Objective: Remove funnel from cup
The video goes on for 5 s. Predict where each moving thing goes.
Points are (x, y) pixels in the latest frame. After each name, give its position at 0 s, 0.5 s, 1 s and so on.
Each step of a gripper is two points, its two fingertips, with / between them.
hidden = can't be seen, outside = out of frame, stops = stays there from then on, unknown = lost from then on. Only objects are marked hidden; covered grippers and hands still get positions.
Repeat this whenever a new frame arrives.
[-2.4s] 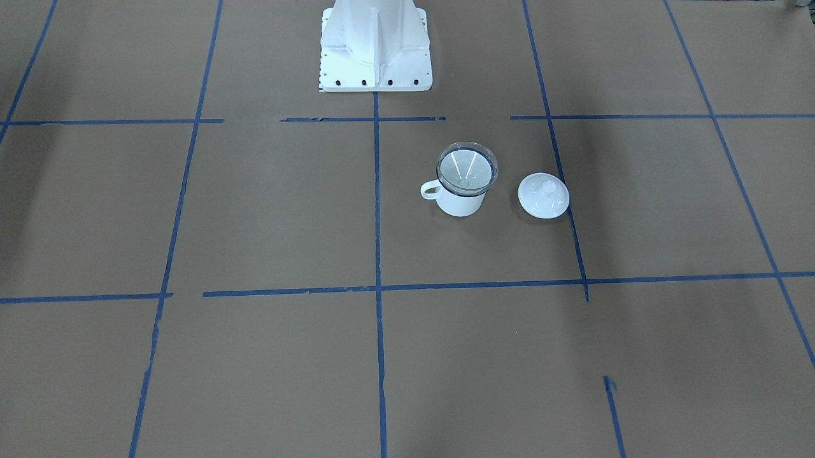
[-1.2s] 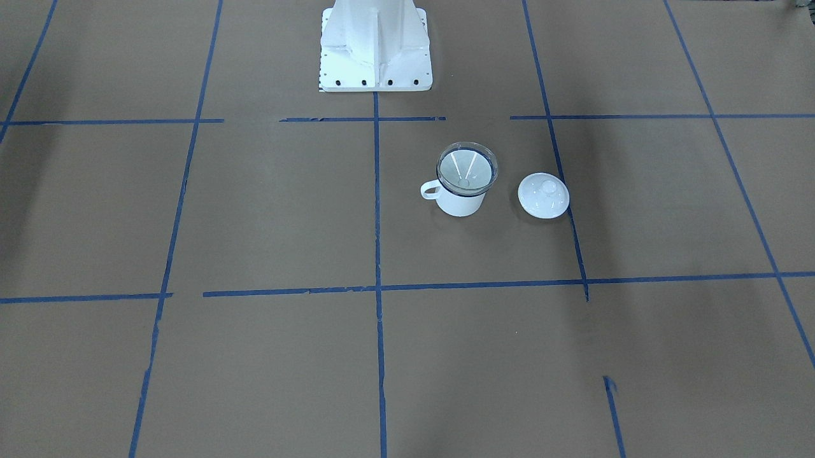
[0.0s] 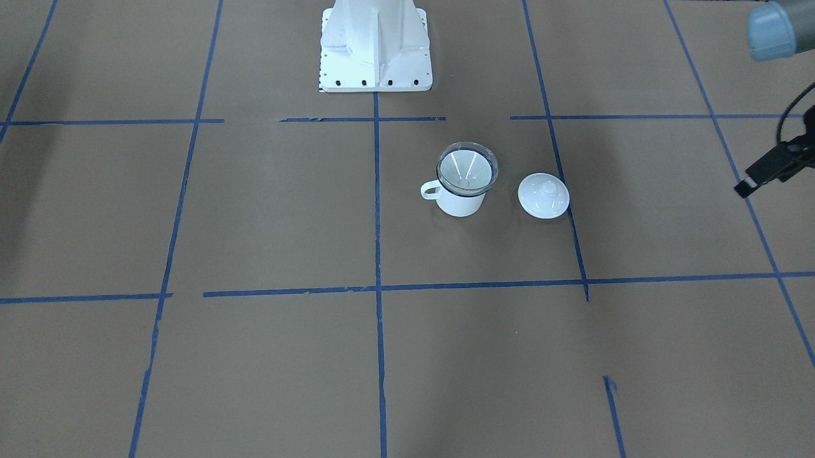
clear plastic funnel: (467, 169) (467, 169) (467, 169) (467, 169) (468, 169) (468, 169) (475, 160) (496, 156) (521, 242) (546, 329) (541, 344)
robot's left gripper: (774, 179)/(738, 194) (591, 175)/(562, 204) (507, 156)/(482, 190) (472, 164)/(449, 200) (465, 169)/(444, 202) (462, 180)/(449, 199) (458, 179)/(457, 180) (470, 171)/(469, 172) (512, 262)/(512, 263) (549, 343)/(549, 345) (530, 354)/(530, 355)

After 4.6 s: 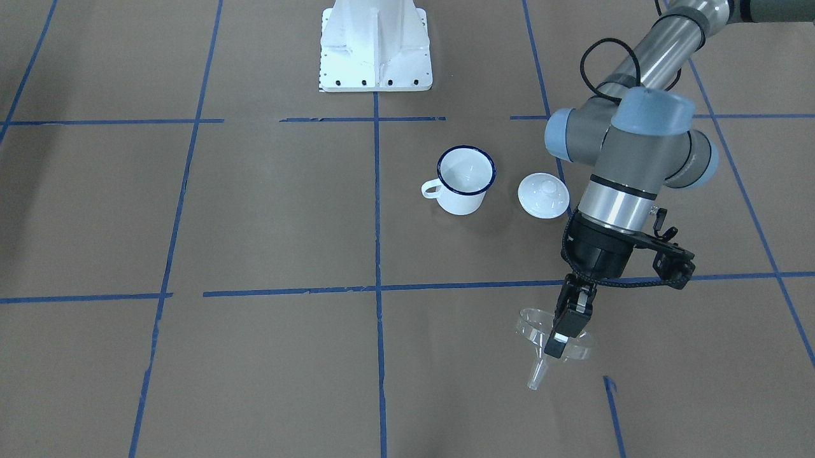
clear plastic funnel: (550, 342) (539, 344) (528, 346) (520, 347) stops
robot's left gripper: (550, 352)/(550, 353) (529, 354)/(529, 355) (528, 350)/(527, 355) (535, 293)/(519, 315) (564, 234)/(538, 260) (569, 189)/(542, 215) (557, 172)/(531, 196) (558, 175)/(536, 196) (555, 181)/(542, 194) (552, 180)/(542, 190) (553, 166)/(543, 177)

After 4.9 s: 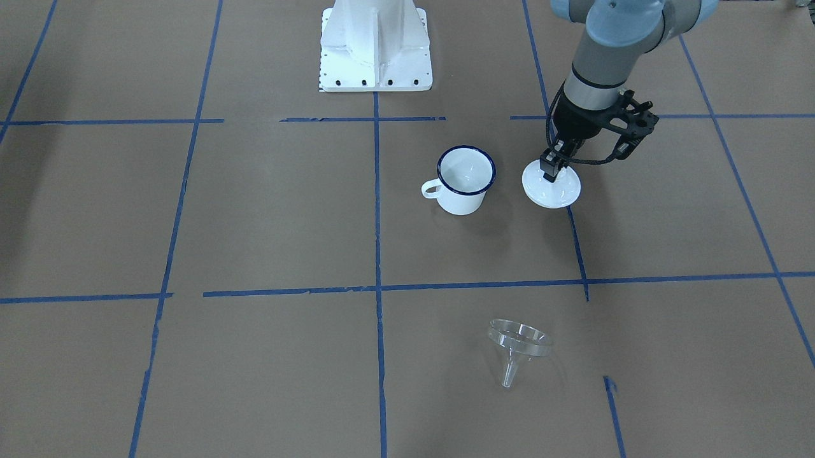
white round lid: (551, 183) (519, 177) (486, 171) (462, 166) (465, 164) stops
robot's left gripper: (559, 170)/(548, 181) (520, 157)/(510, 169) (477, 154)/(466, 167) (465, 152)/(455, 164) (471, 143)/(461, 155) (477, 144)/(466, 156) (475, 147)/(465, 159) (474, 149)/(463, 160) (475, 149)/(465, 161) (478, 146)/(463, 163) (482, 141)/(459, 165)

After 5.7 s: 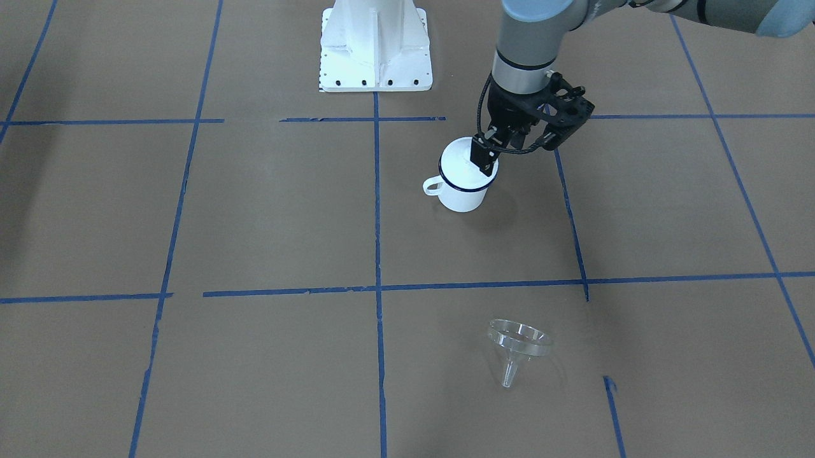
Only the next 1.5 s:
robot's left gripper: (514, 151)/(486, 174) (649, 179)/(610, 198) outside/(777, 189) outside

